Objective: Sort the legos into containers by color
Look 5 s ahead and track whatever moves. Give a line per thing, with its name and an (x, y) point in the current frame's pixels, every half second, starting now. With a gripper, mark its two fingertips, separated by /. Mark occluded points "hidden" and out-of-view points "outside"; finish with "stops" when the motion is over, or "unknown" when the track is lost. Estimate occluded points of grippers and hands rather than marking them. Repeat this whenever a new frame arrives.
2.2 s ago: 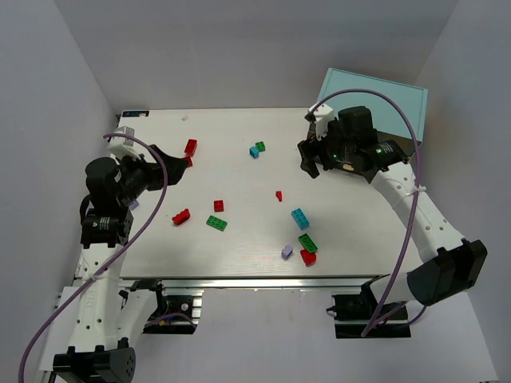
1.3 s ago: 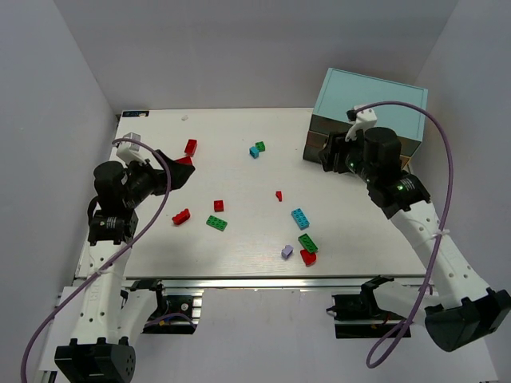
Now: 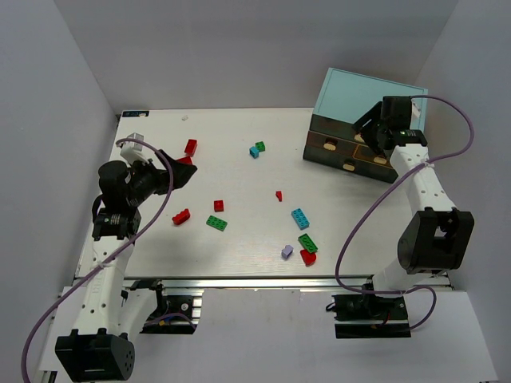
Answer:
smoky transparent drawer: (363, 136) (363, 136) (363, 136) (365, 139) (365, 143) (365, 147) stops
red rectangular brick: (183, 163) (183, 163) (183, 163) (183, 163) (183, 163) (183, 163) (183, 163) (183, 163) (183, 163) (190, 157) (208, 142)
robot's left gripper: (177, 172)/(195, 167) (177, 171)/(195, 166) (178, 174)/(195, 169) (177, 174)/(195, 169) (178, 175)/(195, 169) (180, 179)/(196, 172) (178, 184)/(180, 181) (172, 176)/(182, 160) (179, 171)/(184, 153) (182, 171)/(184, 159) (188, 166)/(192, 158)
robot's right gripper: (355, 127)/(368, 141) (353, 130)/(365, 144) (354, 136)/(362, 145) (355, 139)/(363, 146) (354, 152)/(361, 159) (341, 161)/(358, 176) (305, 182)/(309, 181) (284, 202)/(291, 184) (288, 203)/(295, 184) (288, 200)/(297, 181) (296, 181)/(302, 173)

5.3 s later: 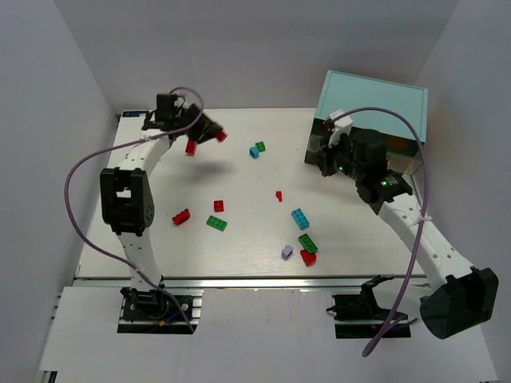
red rectangular brick: (218, 134) (268, 121) (311, 118) (323, 127) (329, 137) (333, 141) stops
red heart-shaped brick: (308, 257) (308, 257) (308, 257) (308, 257) (308, 257) (308, 257) (308, 257) (308, 259) (308, 260) (304, 254) (298, 240)
robot's left gripper: (217, 135)/(223, 128) (299, 113)/(303, 110) (321, 115)/(326, 112) (317, 120)/(326, 116) (319, 114)/(321, 113) (238, 121)/(258, 116) (191, 196)/(213, 187) (184, 209)/(206, 198) (183, 212)/(204, 201) stops
robot's right gripper: (312, 155)/(312, 155) (350, 119)/(350, 119) (360, 122)/(360, 122) (360, 128)/(360, 128) (318, 161)/(327, 150) (319, 245)/(311, 226) (317, 265)/(302, 247) (307, 263)/(294, 247) (306, 264)/(298, 254) (302, 260)/(299, 256) (292, 239)/(290, 236)

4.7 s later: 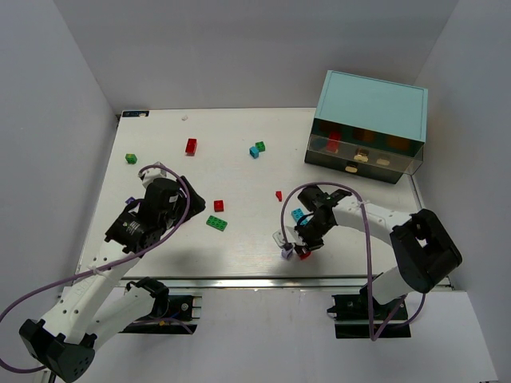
red heart-shaped brick: (303, 251) (295, 235) (286, 231) (294, 185) (307, 134) (331, 127) (342, 136) (351, 139) (351, 139) (351, 139) hidden
long red studded brick: hidden hidden hidden hidden hidden hidden hidden (181, 216) (182, 216) (191, 204) (225, 152)
robot's left gripper: (181, 212)/(203, 200) (181, 212)/(203, 200) (181, 214)/(203, 202) (181, 218)/(203, 206) (182, 219)/(204, 207) (184, 218)/(206, 207) (185, 219)/(207, 208) (176, 225)/(190, 209) (181, 229)/(186, 208) (185, 215)/(187, 209) (227, 142)/(230, 137)
robot's right gripper: (299, 254)/(296, 251) (290, 237)/(288, 233) (281, 232)/(279, 228) (275, 182)/(275, 178) (306, 126)/(309, 123) (330, 118)/(333, 115) (332, 123)/(336, 118) (319, 134)/(331, 114) (317, 144)/(328, 125) (318, 147)/(328, 131) (339, 122)/(339, 122)

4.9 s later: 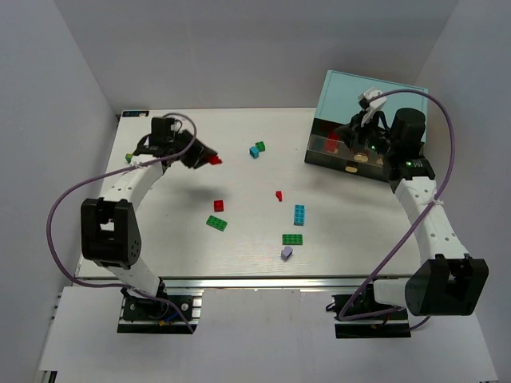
long red studded brick: (213, 160) (287, 110) (312, 113) (322, 116) (321, 124) (321, 132) hidden (320, 136) stops
tiny red piece: (279, 195) (279, 195) (279, 195) (279, 195) (279, 195) (279, 195) (279, 195) (280, 196) (280, 196) (275, 187) (283, 168)
robot's left gripper: (213, 158)/(217, 153) (288, 106)/(292, 103) (314, 102)/(318, 98) (321, 113)/(325, 110) (320, 113)/(329, 107) (319, 110)/(321, 109) (223, 110)/(245, 100) (176, 193)/(199, 180) (173, 202)/(195, 187) (176, 207)/(198, 193) (187, 206)/(211, 198)
robot's right gripper: (335, 129)/(335, 129) (352, 111)/(352, 111) (358, 114)/(358, 114) (360, 117)/(361, 117) (356, 119)/(362, 117) (328, 145)/(342, 129) (284, 182)/(286, 170) (272, 197)/(282, 187) (274, 196)/(283, 190) (276, 198)/(280, 196) (271, 152)/(274, 147)

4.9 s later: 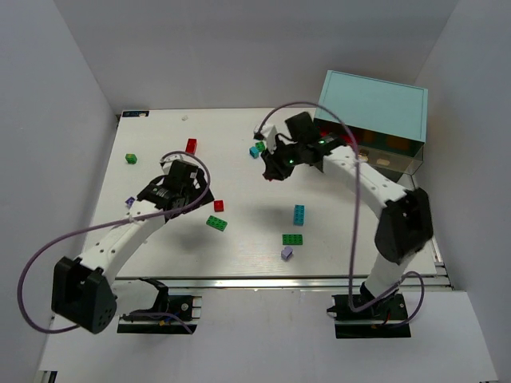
tiny red piece: (270, 178) (314, 144) (338, 132) (337, 146) (337, 147) (337, 147) (337, 147) (337, 147) (337, 147) (337, 147) hidden
red square brick: (219, 206) (219, 206) (219, 206) (219, 206) (218, 206) (225, 195) (271, 117) (315, 115) (324, 126) (327, 137) (326, 144)
robot's left gripper: (184, 208)/(208, 198) (193, 204)/(217, 199) (198, 201)/(222, 198) (203, 201)/(225, 198) (212, 203)/(226, 202) (217, 202)/(226, 201) (268, 115)/(276, 114) (316, 110)/(322, 109) (329, 114)/(335, 114) (321, 119)/(334, 118) (250, 92)/(258, 89)
robot's right gripper: (266, 176)/(268, 172) (319, 116)/(323, 113) (331, 131)/(341, 125) (334, 122)/(338, 119) (328, 124)/(334, 117) (328, 123)/(334, 117) (345, 114)/(345, 114) (354, 116)/(354, 116) (356, 120)/(356, 120) (355, 121)/(355, 121) (329, 146)/(340, 131)

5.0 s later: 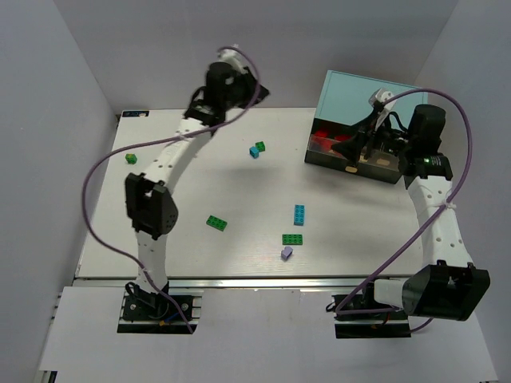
red rectangular brick: hidden (191, 147) (191, 147) (192, 146) (214, 137) (270, 112) (316, 101) (328, 120) (331, 134) stops
robot's left gripper: (262, 93)/(267, 91) (181, 138)/(200, 133) (179, 154)/(198, 152) (183, 151)/(199, 149) (190, 148)/(198, 146) (266, 109)/(273, 110) (315, 102)/(321, 106) (325, 113)/(330, 116) (324, 110)/(332, 114) (299, 95)/(299, 95) (234, 148)/(253, 148)
robot's right gripper: (331, 144)/(342, 130) (315, 159)/(324, 144) (313, 163)/(323, 147) (313, 165)/(323, 149) (315, 164)/(325, 150) (341, 123)/(341, 123) (351, 123)/(351, 123) (356, 124)/(356, 124) (353, 128)/(356, 127) (340, 141)/(341, 140) (340, 144)/(340, 143)

